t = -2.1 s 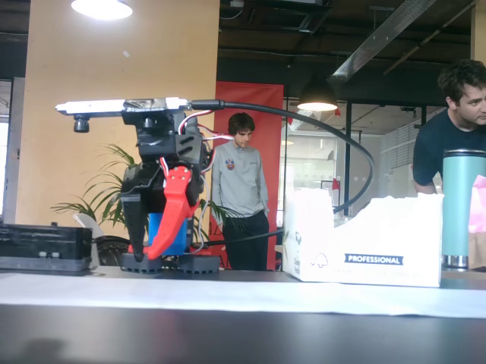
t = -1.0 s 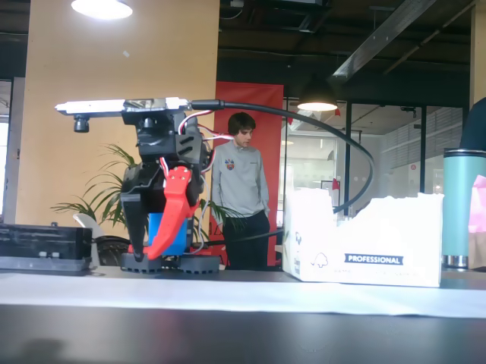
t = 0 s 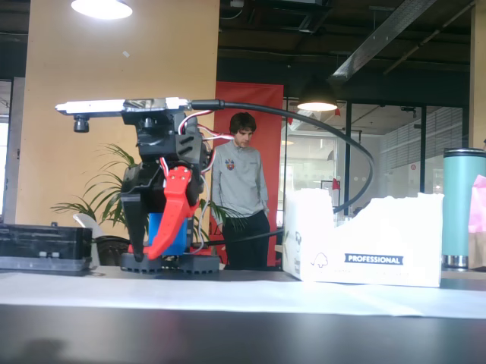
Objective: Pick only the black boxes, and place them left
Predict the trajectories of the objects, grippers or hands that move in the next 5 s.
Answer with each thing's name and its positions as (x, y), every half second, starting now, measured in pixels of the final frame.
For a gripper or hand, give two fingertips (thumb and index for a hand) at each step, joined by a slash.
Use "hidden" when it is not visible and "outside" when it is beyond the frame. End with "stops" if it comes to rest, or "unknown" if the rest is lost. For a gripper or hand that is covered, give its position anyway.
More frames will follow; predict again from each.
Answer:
human hand on the right: outside outside outside (415, 180)/(412, 186) outside outside (389, 198)/(378, 207) (415, 167)/(410, 174) (411, 110)/(411, 118) (414, 93)/(417, 101) (421, 154)/(421, 163)
gripper: (145, 270)/(145, 270) (145, 270)/(145, 270) (145, 270)/(145, 270) (145, 261)/(169, 261) (143, 206)/(187, 203) (131, 126)/(207, 123) (84, 65)/(179, 76) (3, 64)/(106, 101) outside/(55, 116) outside/(46, 142) outside/(31, 201)

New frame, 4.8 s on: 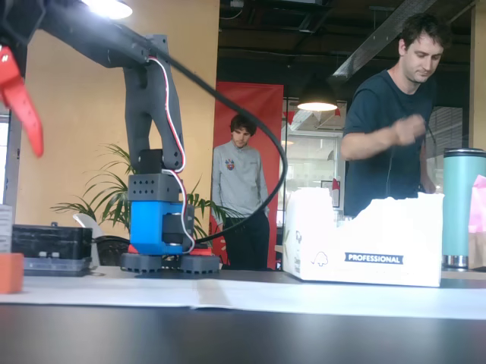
black and white box: (0, 243) (1, 243) (12, 244) (109, 224) (242, 158) (336, 112) (352, 128) (365, 178) (373, 209) (379, 233) (382, 243)
black and white box: hidden hidden hidden hidden hidden hidden hidden (0, 244) (10, 245) (23, 245) (52, 246)
orange cube: (0, 273) (30, 275) (58, 275) (87, 276) (122, 277) (154, 278) (192, 280) (222, 280) (248, 281) (274, 282) (309, 284)
human hand on the right: (422, 119)/(424, 127) (419, 206)/(416, 217) (424, 189)/(418, 195) (432, 179)/(426, 185) (437, 188)/(433, 196) outside outside outside outside outside outside
gripper: outside/(33, 178) outside/(43, 242) outside/(33, 272) (100, 271)/(136, 274) (228, 166)/(265, 158) (341, 131)/(370, 115) (338, 147)/(365, 138) (347, 195)/(373, 195) (354, 198)/(407, 199) (337, 134)/(400, 128) (197, 105)/(293, 104)

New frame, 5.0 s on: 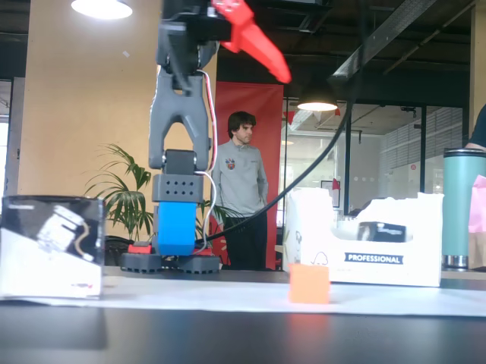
black and white box: (52, 246) (85, 248) (116, 249) (147, 251) (175, 252) (191, 249) (188, 149) (251, 55) (374, 77) (361, 144) (351, 200)
black and white box: hidden hidden hidden hidden hidden hidden (0, 247) (9, 247) (45, 248) (81, 249) (112, 251)
orange cube: (309, 284) (339, 285) (367, 286) (393, 287) (417, 288) (446, 289) (476, 290) (484, 290) hidden hidden hidden
purple cube: hidden hidden hidden hidden hidden hidden (245, 275) (271, 276) (299, 277) (327, 278) (350, 279)
yellow cube: hidden hidden hidden hidden hidden (0, 265) (14, 266) (43, 267) (72, 268) (99, 268) hidden
gripper: (197, 105)/(293, 104) (163, 107)/(249, 75) (139, 169)/(177, 152) (136, 216)/(141, 210) (167, 266)/(173, 271) (170, 308)/(173, 312) (167, 218)/(193, 216) (240, 94)/(274, 87) (380, 109)/(404, 99) (351, 176)/(374, 173) (333, 224)/(356, 229)

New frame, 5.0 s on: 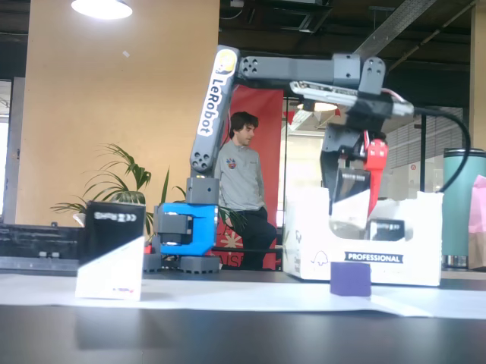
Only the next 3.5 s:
black and white box: (351, 200) (346, 237) (345, 244) stops
black and white box: (112, 251) (138, 252) (159, 253) (189, 254) (214, 255) (240, 255) (264, 257) (268, 252)
purple cube: (350, 279) (372, 280) (390, 280) (414, 281) (434, 282) (456, 283) (479, 283) (484, 284)
human hand on the left: outside (289, 167)/(299, 169) (286, 162)/(296, 164) (285, 160)/(295, 162) (273, 155)/(277, 151) (269, 153)/(274, 149) outside outside
gripper: (333, 224)/(356, 229) (318, 213)/(385, 229) (320, 142)/(387, 130) (247, 115)/(346, 115) (216, 117)/(335, 123) (197, 172)/(335, 182) (202, 253)/(345, 259) (245, 296)/(288, 296)

